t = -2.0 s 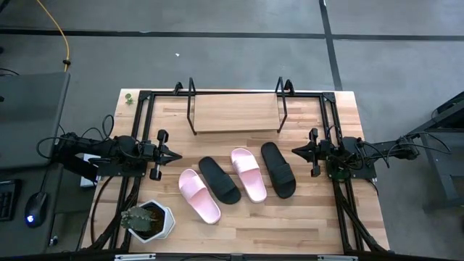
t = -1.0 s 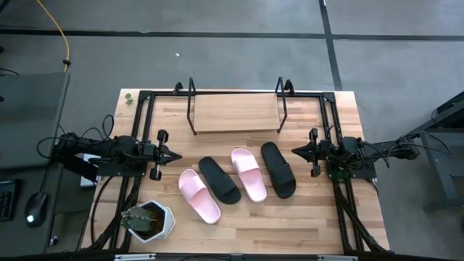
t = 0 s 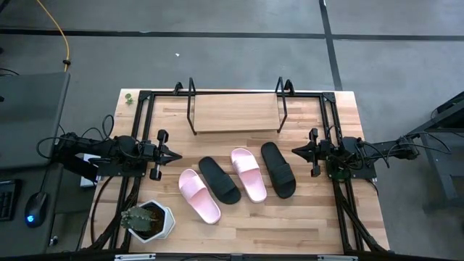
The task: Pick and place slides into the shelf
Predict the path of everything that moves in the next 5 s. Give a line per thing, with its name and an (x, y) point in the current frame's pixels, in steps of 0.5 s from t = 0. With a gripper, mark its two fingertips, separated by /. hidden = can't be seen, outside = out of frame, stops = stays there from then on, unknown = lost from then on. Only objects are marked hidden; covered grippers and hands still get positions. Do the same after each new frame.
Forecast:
robot's left gripper: (182, 158)/(182, 158) (182, 158)/(182, 158) (182, 157)/(182, 157) (182, 158)/(182, 158) (182, 152)/(182, 152) (177, 146)/(177, 146) (166, 135)/(166, 135) (166, 130)/(166, 130) (166, 115)/(166, 115) (171, 107)/(171, 107) (170, 107)/(170, 107)
robot's right gripper: (291, 151)/(291, 151) (291, 151)/(291, 151) (291, 151)/(291, 151) (291, 151)/(291, 151) (292, 149)/(292, 149) (295, 146)/(295, 146) (309, 138)/(309, 138) (308, 134)/(308, 134) (312, 124)/(312, 124) (314, 111)/(314, 111) (324, 110)/(324, 110)

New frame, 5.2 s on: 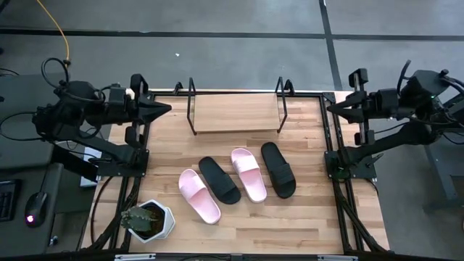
robot's left gripper: (172, 107)/(172, 108) (179, 121)/(179, 121) (179, 126)/(179, 126) (179, 122)/(179, 122) (179, 122)/(179, 122) stops
robot's right gripper: (322, 110)/(322, 110) (304, 119)/(304, 119) (294, 124)/(294, 124) (292, 134)/(292, 134) (285, 149)/(285, 149) (289, 157)/(289, 157) (293, 166)/(293, 166) (292, 176)/(292, 176) (291, 185)/(291, 185) (291, 195)/(291, 195) (284, 204)/(284, 204)

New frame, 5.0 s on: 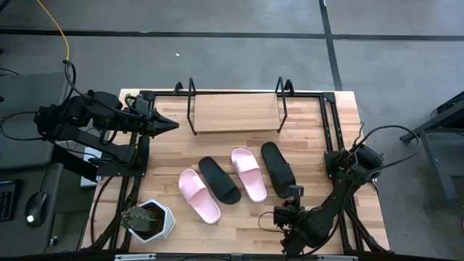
robot's right gripper: (284, 204)/(284, 204) (284, 202)/(284, 202) (287, 198)/(287, 191) (288, 187)/(289, 181) (284, 182)/(285, 176) (281, 181)/(282, 175) (283, 180)/(284, 174) (285, 175)/(287, 169) (285, 173)/(286, 171) (284, 172)/(284, 172) (283, 169)/(283, 169)

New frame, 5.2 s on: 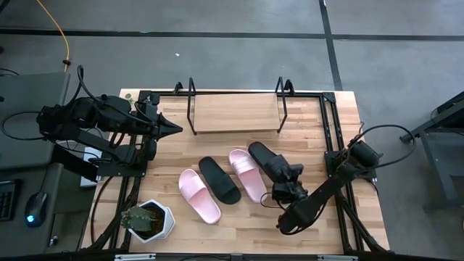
black slide sandal: (272, 166) (271, 156) (262, 149) (257, 135) (255, 124) (260, 113) (265, 108) (273, 107) stops
robot's right gripper: (282, 168)/(282, 168) (280, 158)/(280, 158) (272, 151)/(272, 151) (266, 139)/(266, 139) (264, 127)/(264, 127) (267, 115)/(267, 115) (271, 107)/(271, 107) (277, 107)/(277, 107) (276, 108)/(276, 108) (276, 110)/(276, 110) (278, 114)/(278, 114)

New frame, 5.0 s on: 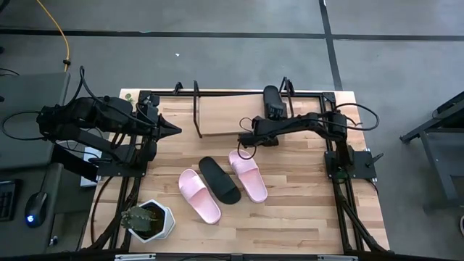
robot's left gripper: (181, 131)/(181, 131) (181, 131)/(181, 131) (181, 131)/(181, 131) (181, 131)/(181, 131) (181, 131)/(181, 131) (181, 131)/(181, 131) (181, 130)/(181, 130) (177, 128)/(177, 128) (181, 135)/(181, 135) (190, 144)/(190, 144) (193, 149)/(193, 149)
robot's right gripper: (278, 114)/(278, 114) (279, 117)/(279, 117) (279, 118)/(279, 117) (279, 120)/(280, 118) (278, 123)/(279, 119) (277, 124)/(278, 119) (269, 128)/(270, 123) (268, 135)/(269, 130) (264, 142)/(265, 137) (261, 145)/(262, 140) (258, 149)/(259, 144)

